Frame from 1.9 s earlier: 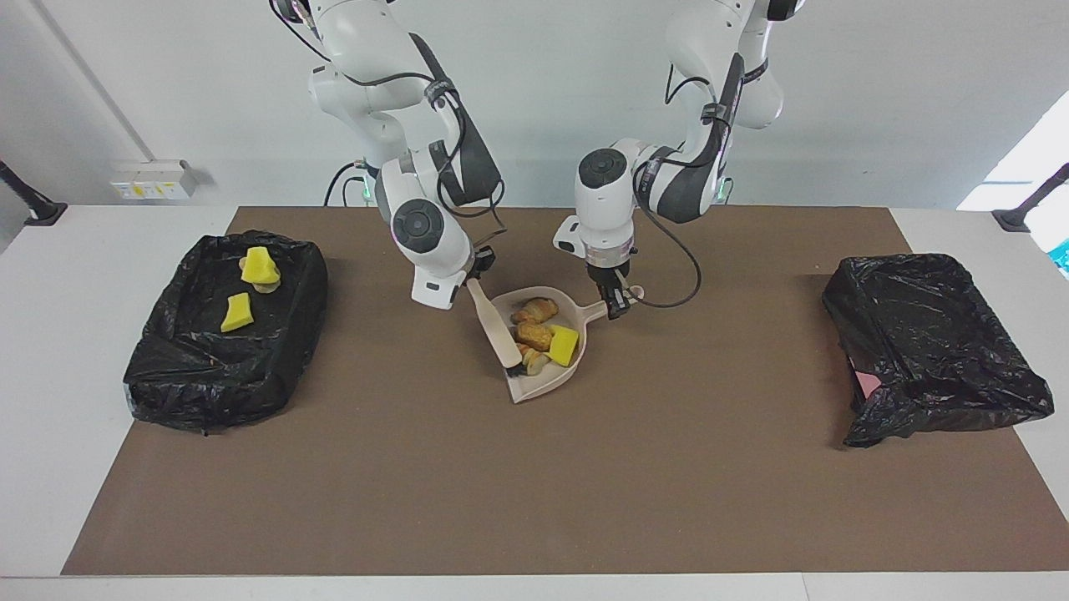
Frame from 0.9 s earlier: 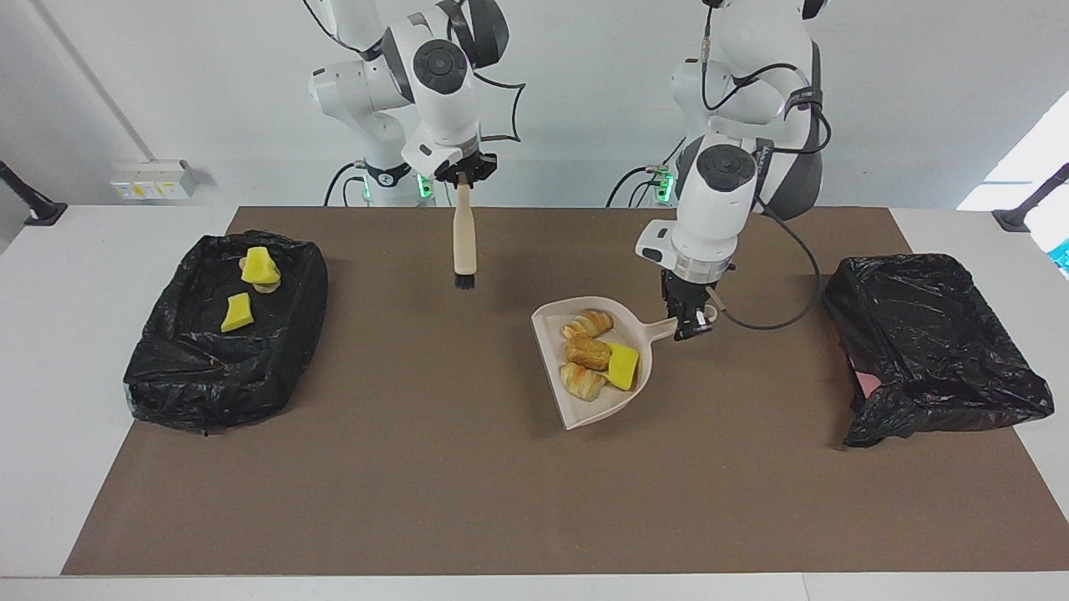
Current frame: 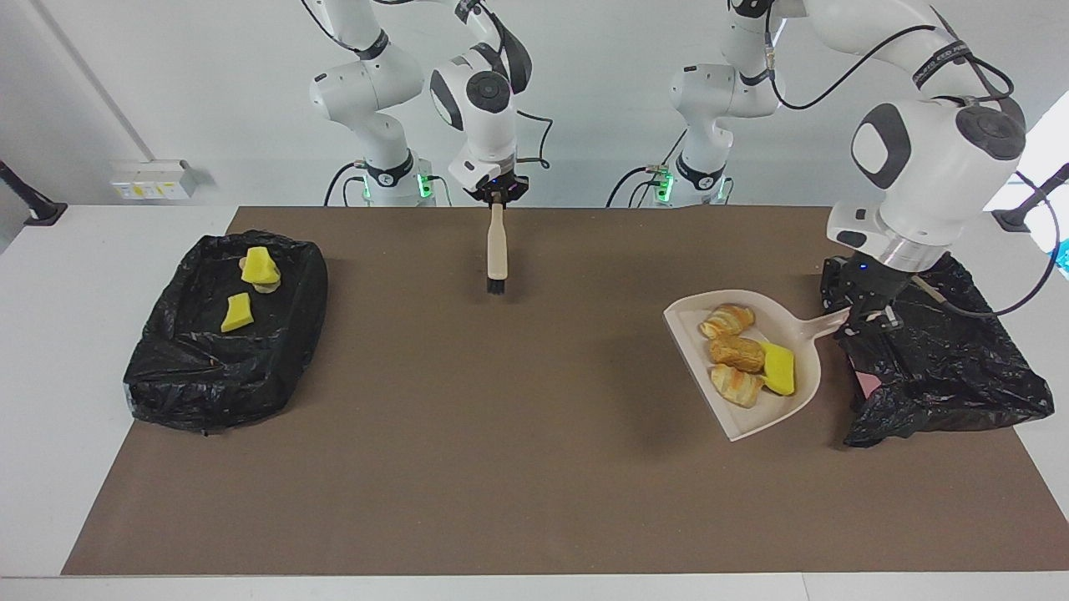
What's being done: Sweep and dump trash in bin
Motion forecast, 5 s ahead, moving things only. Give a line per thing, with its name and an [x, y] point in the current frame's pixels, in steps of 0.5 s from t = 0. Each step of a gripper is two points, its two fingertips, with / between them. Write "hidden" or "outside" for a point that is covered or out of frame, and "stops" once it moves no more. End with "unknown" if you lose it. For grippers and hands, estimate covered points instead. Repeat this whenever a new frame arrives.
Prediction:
beige dustpan: [747, 359] [820, 326] [894, 294] [965, 290] [990, 310] [1002, 304] [1029, 289] [1012, 305] [985, 324] [936, 342] [854, 352]
golden croissant: [727, 321] [798, 292] [870, 263] [935, 257] [946, 286] [913, 309] [912, 312] [912, 312] [912, 312] hidden [912, 312]
brown bread roll: [737, 354] [809, 321] [882, 289] [951, 284] [955, 315] [900, 340] [897, 343] [897, 344] [897, 344] hidden hidden
striped croissant: [735, 384] [808, 350] [882, 315] [956, 313] [968, 343] [938, 359] [936, 360] [935, 361] [935, 361] hidden hidden
yellow sponge piece: [778, 369] [851, 340] [924, 310] [999, 297] [1011, 315] [966, 324] [961, 331] [966, 331] hidden hidden [969, 329]
robot's left gripper: [826, 322]/[837, 336] [888, 305]/[900, 319] [976, 276]/[989, 289] [1061, 248]/outside outside outside outside outside [1050, 241]/outside [946, 257]/[968, 261] [828, 275]/[846, 275]
robot's right gripper: [492, 207]/[504, 207] [495, 216]/[506, 216] [495, 219]/[506, 219] [503, 216]/[513, 215] [491, 217]/[525, 215] [485, 232]/[525, 230] [456, 258]/[500, 258] [392, 288]/[439, 293] [269, 262]/[325, 268] [215, 195]/[276, 199] [222, 181]/[283, 183]

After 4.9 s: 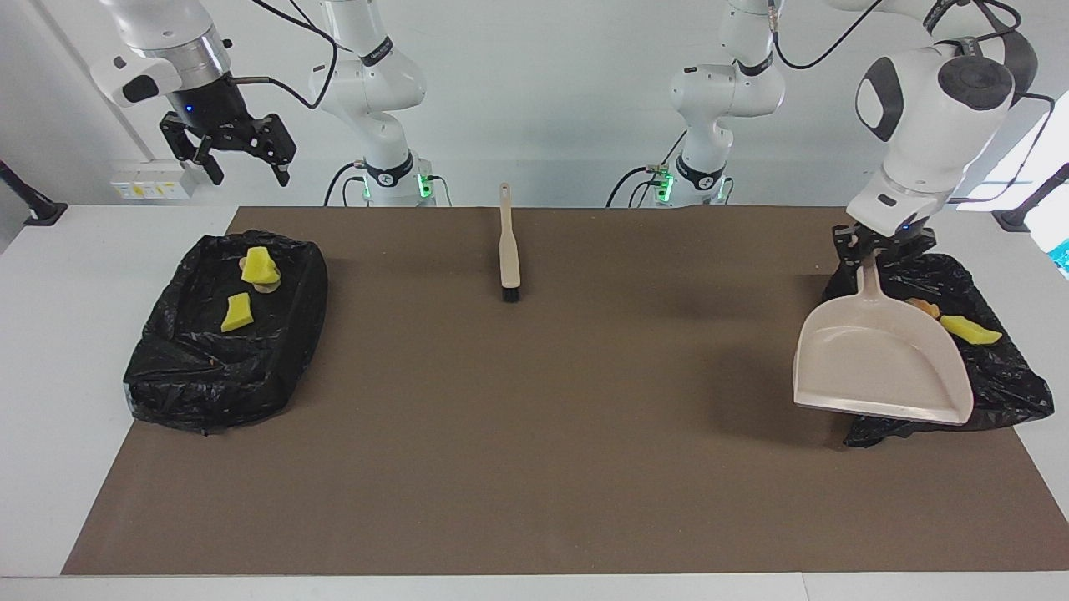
beige dustpan: [880, 354] [753, 345] [647, 340] [571, 368] [551, 383] [534, 395] [523, 402] stops
robot's left gripper: [857, 272]/[876, 272] [714, 270]/[730, 269] [617, 258]/[634, 259] [559, 302]/[574, 303] [539, 314]/[554, 315] [519, 330]/[534, 331] [513, 333]/[558, 335] [575, 345]/[621, 340] [616, 360]/[662, 354] [702, 371]/[751, 369] [780, 333]/[834, 340]

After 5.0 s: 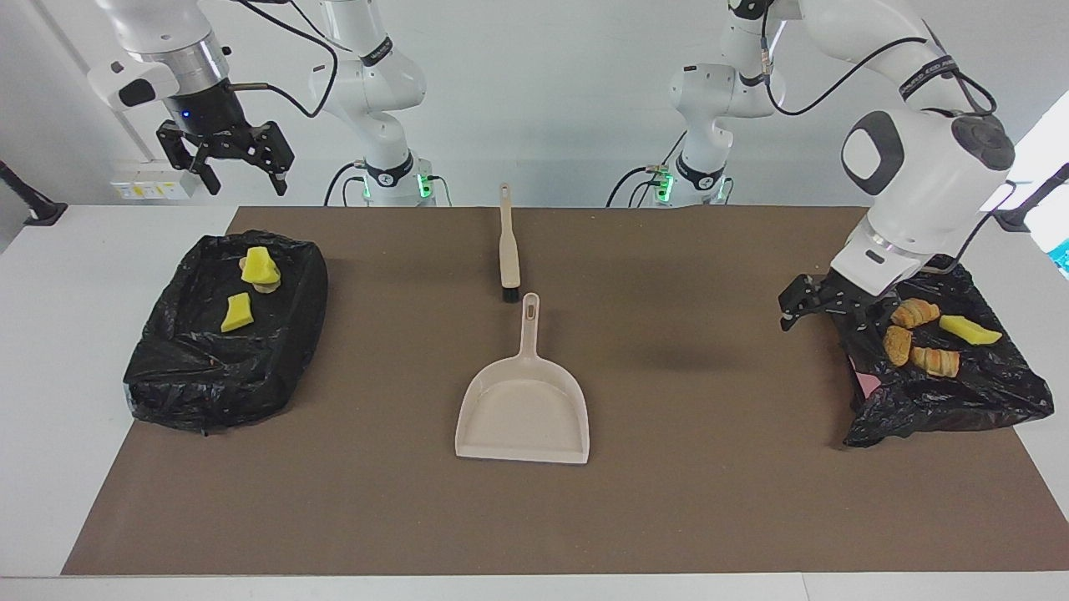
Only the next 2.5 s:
robot's left gripper: [785, 328]/[839, 336] [818, 274]/[875, 286] [822, 233]/[879, 241] [818, 224]/[874, 230] [823, 211]/[880, 215] [824, 210]/[881, 215]

